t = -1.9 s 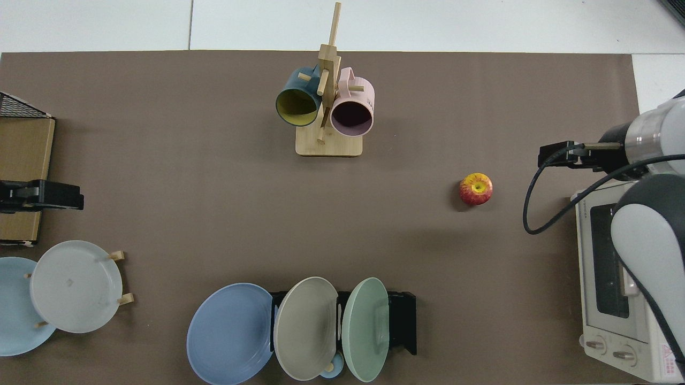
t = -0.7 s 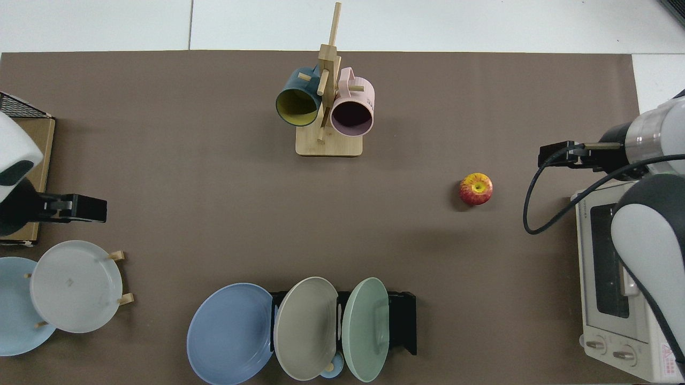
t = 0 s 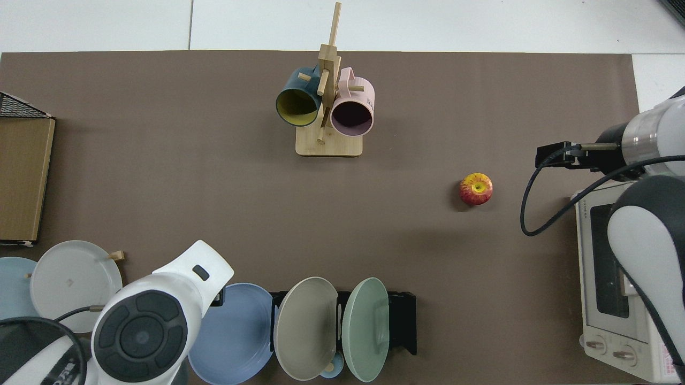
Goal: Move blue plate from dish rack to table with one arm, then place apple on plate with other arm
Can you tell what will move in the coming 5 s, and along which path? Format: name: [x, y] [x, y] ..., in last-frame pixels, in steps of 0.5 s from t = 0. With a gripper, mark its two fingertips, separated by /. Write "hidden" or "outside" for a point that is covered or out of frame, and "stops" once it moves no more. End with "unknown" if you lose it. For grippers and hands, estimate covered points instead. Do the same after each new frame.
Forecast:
blue plate: [231, 334] [231, 334] [231, 334] [231, 334] [231, 334] [232, 316] [221, 289] [205, 211] [261, 190] [308, 193] [326, 215]
red apple: [476, 189] [476, 189] [476, 189] [476, 189] [476, 189] [474, 187] [486, 174] [495, 170] stops
robot's left gripper: [205, 290]/[148, 294] [209, 302]/[156, 306] [210, 310]/[160, 312] [217, 315]/[168, 316] [210, 314]/[187, 314] [197, 305]/[194, 304] [169, 284]/[166, 283] [154, 208]/[151, 208] [220, 194]/[218, 194] [281, 212]/[279, 213] [287, 216]/[284, 216]
robot's right gripper: [591, 166]/[539, 163] [558, 160]/[508, 159] [514, 161]/[471, 160] [492, 183]/[454, 183] [485, 188]/[450, 189] [482, 188]/[455, 188] [495, 171]/[466, 171] [506, 170]/[475, 169] stops

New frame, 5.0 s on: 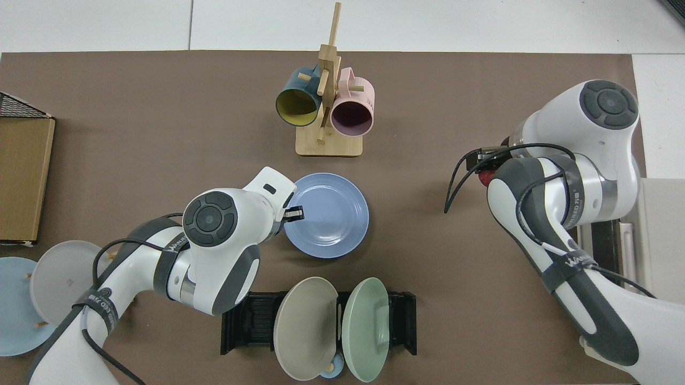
red apple: [495, 170] [495, 171] [483, 174] [440, 185] [364, 209] hidden [336, 216] stops
robot's left gripper: [286, 216]/[284, 217] [296, 215]/[279, 219] [275, 200]/[235, 208] [177, 209]/[123, 214] [130, 196]/[72, 201] [126, 189]/[71, 197] [91, 180]/[33, 187] [95, 178]/[37, 185] stops
robot's right gripper: [506, 171]/[476, 171] [506, 172]/[476, 172] [502, 173]/[471, 173] [449, 184]/[418, 183] [375, 211]/[344, 209] [347, 214]/[318, 213] [343, 220]/[313, 218] [369, 201]/[330, 198] [454, 156]/[409, 152] [552, 139]/[504, 139] [590, 157]/[538, 156]

